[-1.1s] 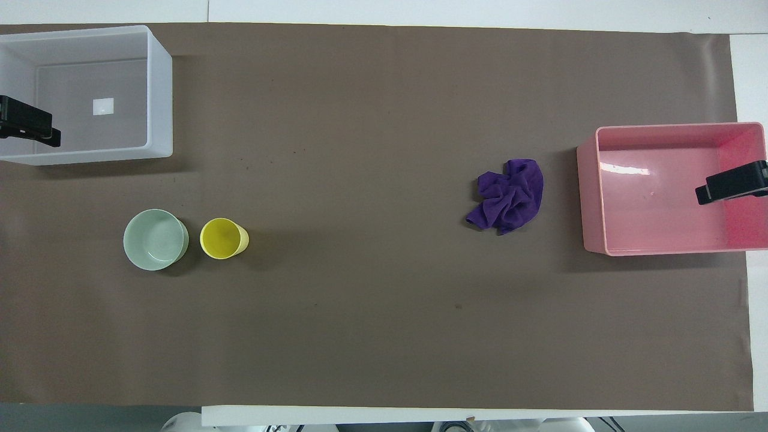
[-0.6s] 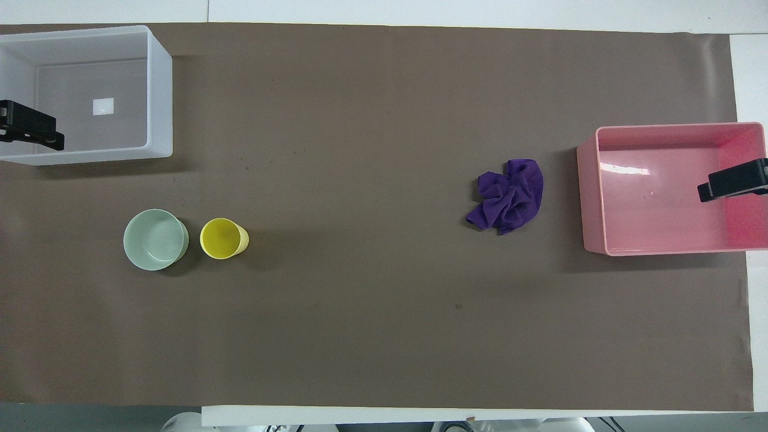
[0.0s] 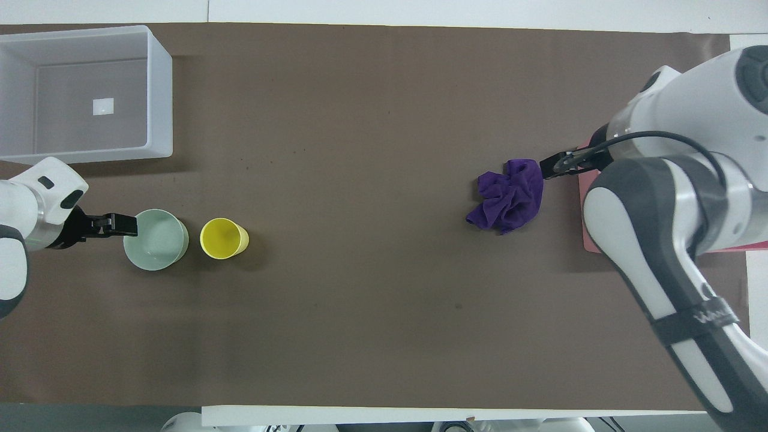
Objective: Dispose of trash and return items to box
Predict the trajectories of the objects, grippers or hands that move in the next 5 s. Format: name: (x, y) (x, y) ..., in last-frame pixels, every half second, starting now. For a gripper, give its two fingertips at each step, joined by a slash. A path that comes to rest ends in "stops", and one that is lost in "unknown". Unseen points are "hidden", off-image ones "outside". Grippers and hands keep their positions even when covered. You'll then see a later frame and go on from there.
pale green bowl: (156, 240) (156, 236) (153, 233) (125, 196) (87, 136) (101, 89) (105, 104) stops
yellow cup: (224, 239) (224, 239) (224, 239) (224, 239) (224, 239) (224, 239) (224, 239) (224, 239) (224, 239) (224, 240) (197, 217)
purple cloth: (508, 196) (508, 196) (509, 193) (542, 178) (596, 159) (675, 180) (644, 205) (635, 208) stops
robot's left gripper: (128, 227)/(79, 233) (145, 234)/(126, 237) (133, 234)/(130, 235) (88, 226)/(86, 226) (60, 146)/(59, 146) (78, 102)/(76, 102) (84, 109)/(72, 116) (75, 108)/(31, 126) (180, 223)/(131, 230) (213, 241)/(187, 246) (200, 241)/(198, 241)
robot's right gripper: (604, 164)/(554, 174) (545, 186)/(504, 193) (525, 198)/(512, 200) (536, 181)/(531, 182) (618, 159)/(611, 160) (702, 182)/(695, 183) (662, 207)/(656, 208) (671, 201)/(641, 205) (650, 180)/(599, 184) (690, 181)/(630, 186) (712, 180)/(650, 192)

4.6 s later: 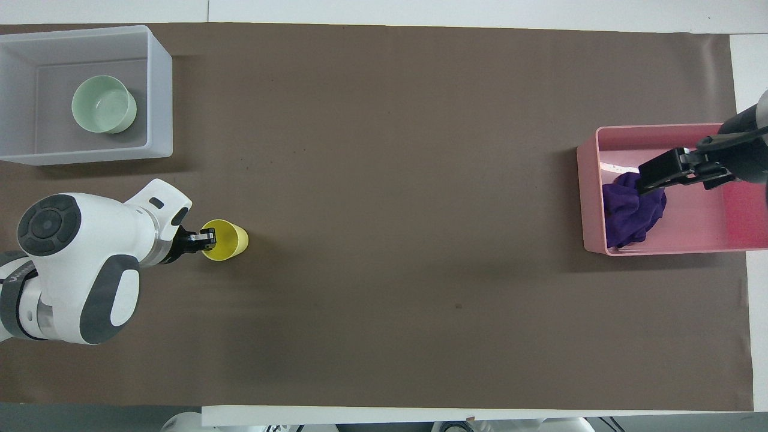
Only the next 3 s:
yellow cup: (223, 240) (188, 208) (110, 132) (81, 93) (91, 101) stops
robot's left gripper: (209, 243)/(193, 246) (191, 232)/(189, 232) (53, 123)/(52, 124) (63, 96)/(62, 97) (77, 107)/(66, 113) (97, 87)/(48, 106) (68, 148)/(1, 160)
robot's right gripper: (704, 183)/(642, 188) (711, 180)/(650, 193) (711, 181)/(650, 195) (711, 182)/(651, 195) (711, 182)/(651, 195) (710, 175)/(649, 188) (719, 178)/(658, 189)

